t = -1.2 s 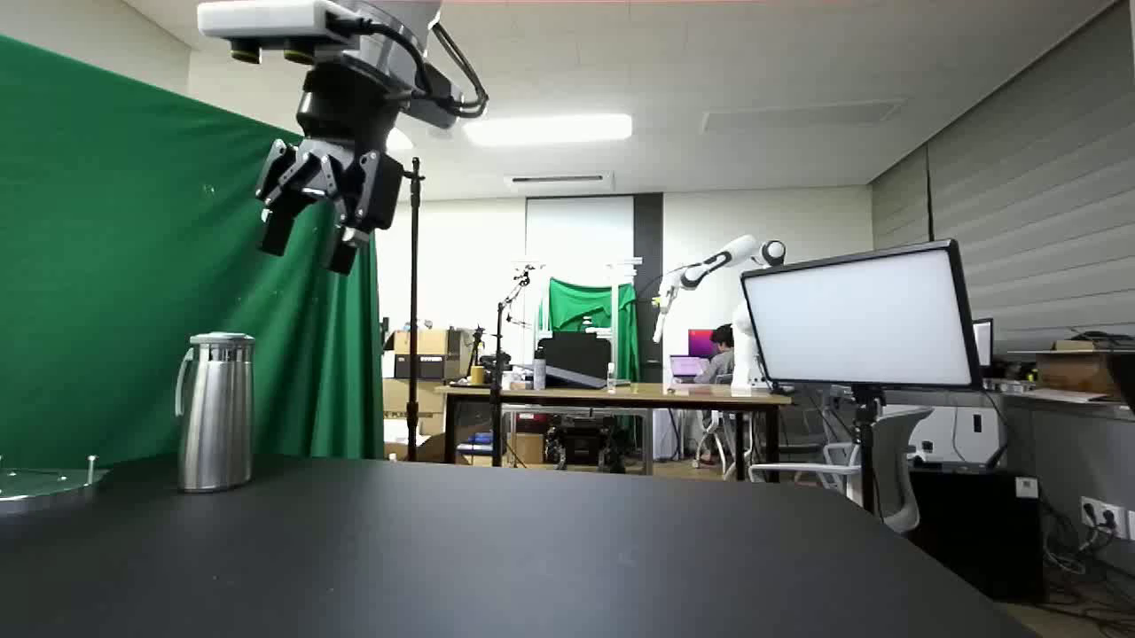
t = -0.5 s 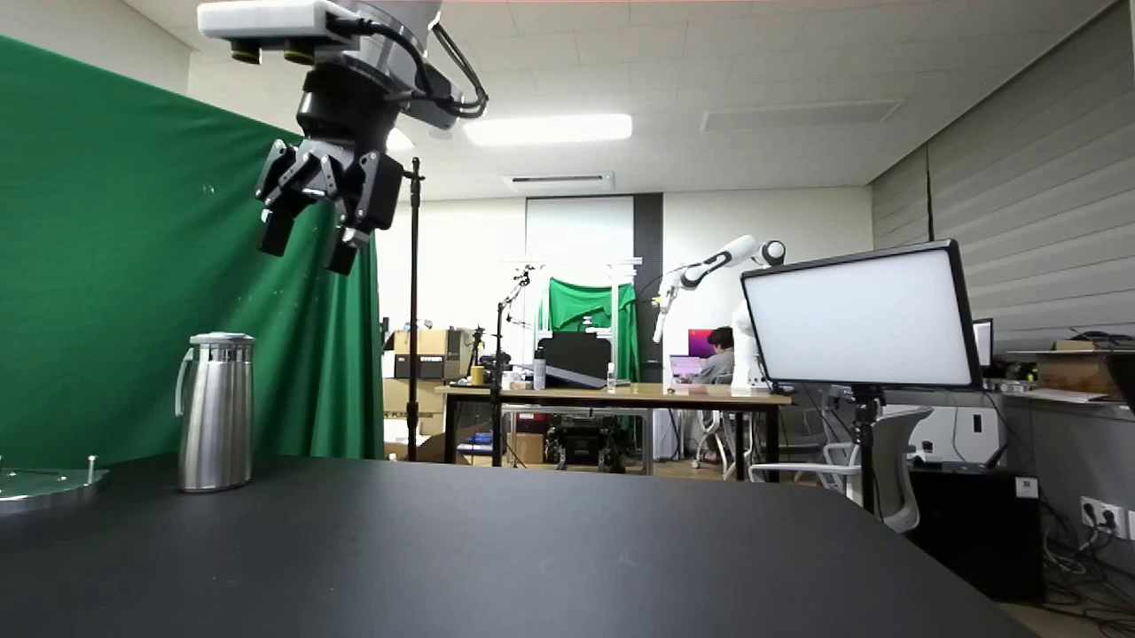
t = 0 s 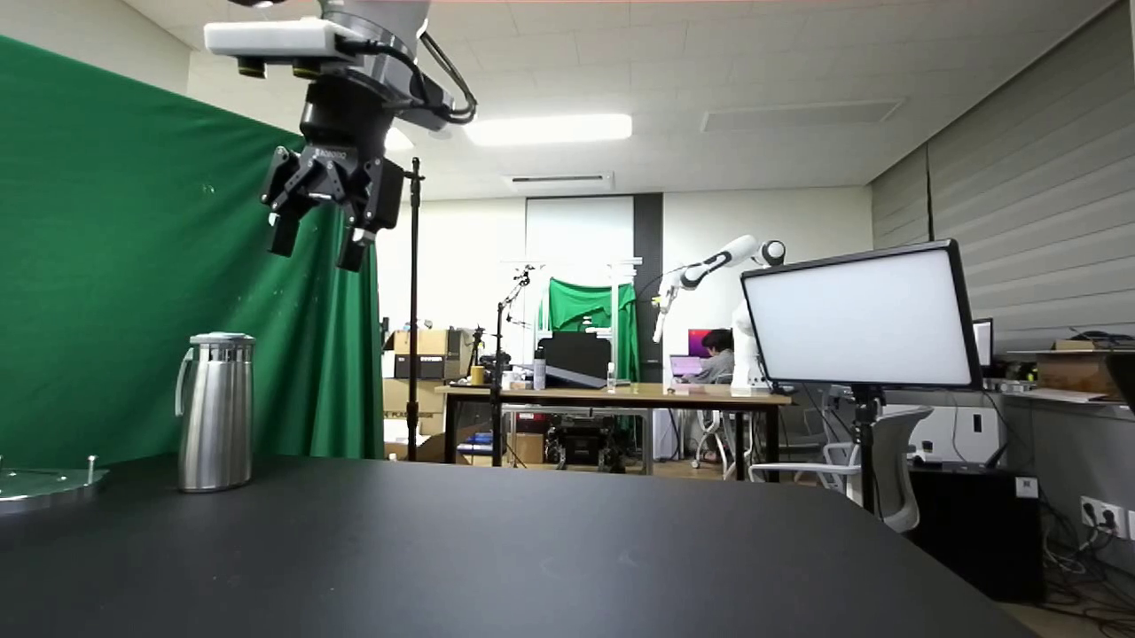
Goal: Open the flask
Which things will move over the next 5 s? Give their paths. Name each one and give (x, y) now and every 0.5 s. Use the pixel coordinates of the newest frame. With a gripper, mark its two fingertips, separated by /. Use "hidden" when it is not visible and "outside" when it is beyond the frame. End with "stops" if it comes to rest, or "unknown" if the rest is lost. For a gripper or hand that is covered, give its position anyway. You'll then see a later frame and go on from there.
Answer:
gripper: (349, 273)/(284, 259) (340, 279)/(297, 272) (293, 291)/(282, 289) (288, 290)/(288, 290) (289, 290)/(288, 290) (262, 289)/(261, 289) (216, 301)/(215, 301) (225, 325)/(225, 325) (230, 332)/(230, 332) stops

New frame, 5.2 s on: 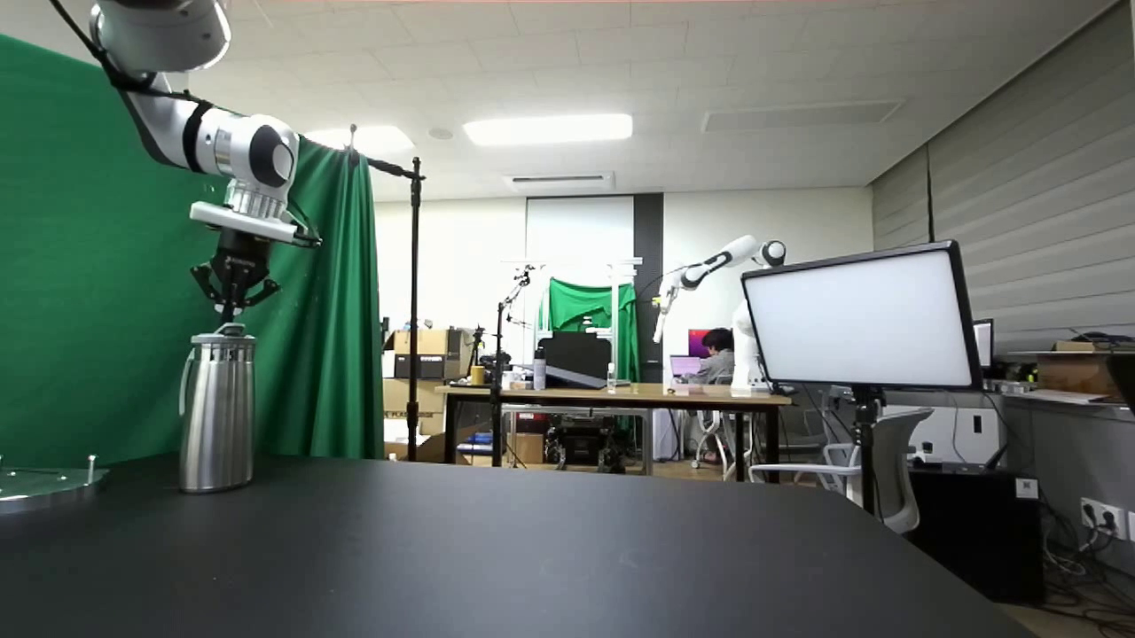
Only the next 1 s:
gripper: (227, 328)/(227, 328) (244, 281)/(238, 279) (270, 272)/(231, 263)

